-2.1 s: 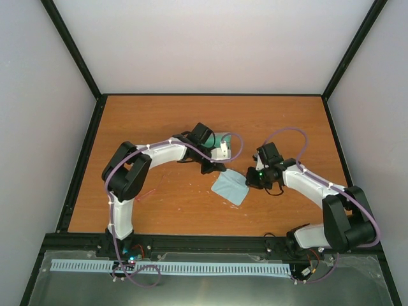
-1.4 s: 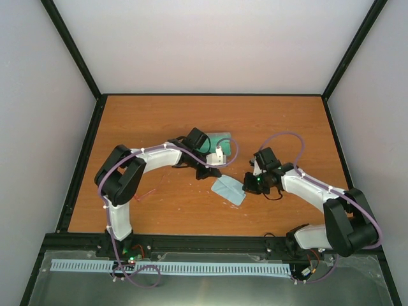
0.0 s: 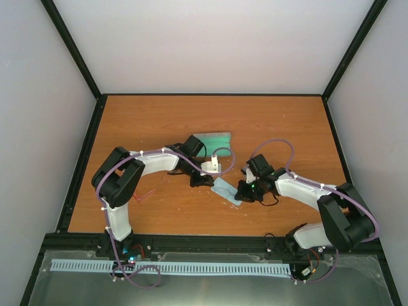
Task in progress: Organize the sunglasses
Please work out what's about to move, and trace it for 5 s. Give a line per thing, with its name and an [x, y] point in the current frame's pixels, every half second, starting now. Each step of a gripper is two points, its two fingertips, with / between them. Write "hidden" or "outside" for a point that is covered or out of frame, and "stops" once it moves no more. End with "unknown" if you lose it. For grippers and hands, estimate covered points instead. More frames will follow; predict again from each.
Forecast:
robot's left gripper: [213, 182]/[213, 185] [212, 179]/[212, 184] [212, 167]/[212, 173] [212, 167]/[213, 173] [212, 167]/[213, 172] [216, 164]/[216, 169] [217, 173]/[217, 178] [220, 176]/[220, 180] [220, 174]/[220, 179] [219, 176]/[219, 182] [220, 180]/[220, 180]
robot's right gripper: [235, 198]/[236, 198] [235, 197]/[241, 198] [244, 199]/[252, 201] [242, 196]/[250, 199] [239, 193]/[244, 195] [243, 194]/[243, 194] [246, 188]/[246, 188] stops

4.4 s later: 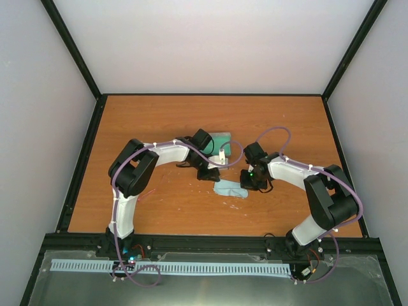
light blue cleaning cloth: [231, 189] [231, 189] [229, 185] [224, 177] [220, 169] [216, 162] [212, 156] [212, 153] stops
robot's left gripper: [219, 176]/[219, 181] [220, 180]/[220, 181] [217, 178]/[217, 178] [212, 171]/[212, 171] [205, 161]/[205, 161] [202, 156]/[202, 156] [200, 151]/[200, 151] [200, 147]/[200, 147] stops
robot's right gripper: [245, 187]/[246, 187] [245, 186]/[246, 187] [245, 184]/[245, 184] [238, 172]/[238, 172] [231, 159]/[231, 159] [227, 155]/[228, 155] [226, 150]/[226, 150] [226, 147]/[226, 147] stops

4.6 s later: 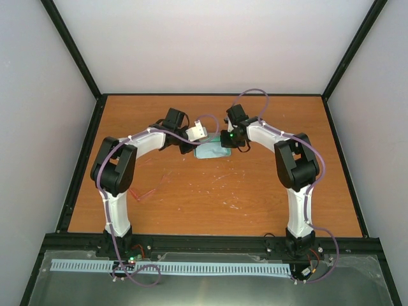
robot's left gripper: [198, 143]/[199, 144] [199, 145]/[199, 145] [199, 143]/[199, 143] [199, 142]/[199, 142] [198, 141]/[200, 145] [197, 142]/[199, 148] [190, 142]/[192, 147] [123, 156]/[127, 162] [122, 167]/[126, 177] [120, 159]/[124, 170] [124, 160]/[126, 172]
robot's right gripper: [224, 144]/[224, 144] [224, 145]/[225, 145] [225, 144]/[225, 144] [225, 145]/[225, 145] [224, 145]/[227, 145] [224, 141]/[229, 141] [235, 150]/[241, 151] [228, 159]/[238, 160] [222, 163]/[231, 163] stops

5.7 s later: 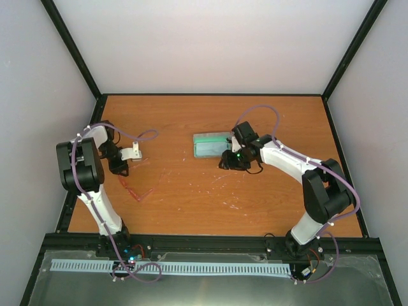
pink translucent sunglasses: [139, 182] [139, 168] [156, 148] [176, 143] [184, 144] [187, 140] [189, 137] [195, 133] [204, 128] [212, 123] [223, 137]
robot's left gripper: [126, 168]/[127, 175] [127, 166]/[128, 167] [150, 131]/[150, 132] [185, 123]/[185, 124] [194, 120]/[194, 122] [196, 115]/[196, 116] [198, 113]/[198, 115] [200, 111]/[200, 113] [201, 107]/[201, 117] [184, 80]/[191, 104] [179, 109]/[180, 111]
robot's right gripper: [220, 166]/[229, 167] [220, 167]/[229, 168] [227, 151]/[235, 155] [220, 131]/[222, 137] [204, 133]/[203, 135] [197, 134]/[193, 138] [193, 137]/[190, 142] [191, 139]/[189, 141] [190, 139]/[190, 140] [211, 128]/[211, 129] [228, 139]/[229, 139]

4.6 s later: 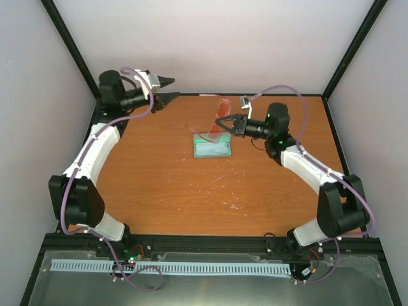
pink translucent sunglasses: [215, 120] [226, 141] [224, 145] [222, 142] [220, 134] [220, 138] [217, 137] [211, 134] [204, 139] [205, 143] [214, 148]
robot's left gripper: [176, 81]/[181, 94] [181, 102]/[181, 104] [207, 105]/[207, 106] [221, 119]/[220, 121] [227, 136]/[227, 137] [226, 124]/[224, 132] [193, 106]/[193, 107] [193, 169]/[193, 169] [202, 155]/[202, 156] [205, 153]/[205, 153] [200, 134]/[200, 139]
robot's right gripper: [216, 122]/[216, 122] [229, 143]/[230, 143] [227, 147]/[227, 147] [224, 142]/[225, 142] [221, 134]/[222, 134] [221, 135]/[222, 135] [217, 138]/[218, 138] [211, 133]/[212, 134] [200, 142]/[201, 142] [201, 144]/[201, 144] [209, 151]/[209, 151]

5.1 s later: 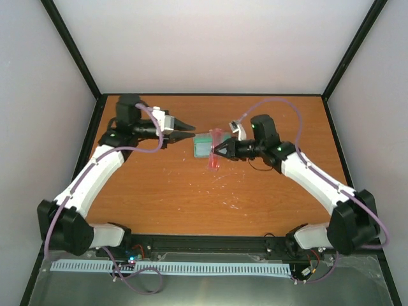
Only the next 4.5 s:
pink translucent sunglasses: [215, 149] [231, 139] [216, 111] [217, 124] [217, 135] [218, 144] [219, 142] [216, 142] [214, 147] [214, 149]
robot's left gripper: [195, 129]/[195, 135] [180, 131]/[181, 135] [175, 129]/[176, 133] [176, 130]/[176, 134] [174, 130]/[175, 134] [170, 129]/[171, 132] [159, 125]/[160, 128] [148, 124]/[150, 127] [146, 122]/[148, 126] [142, 123]/[145, 127]
robot's right gripper: [214, 151]/[214, 151] [230, 139]/[231, 140] [214, 113]/[215, 113] [230, 152]/[230, 153] [215, 143]/[215, 144] [216, 143]/[216, 144] [216, 142]/[216, 142] [215, 141]/[215, 142] [214, 147]/[214, 148] [214, 147]/[213, 150]

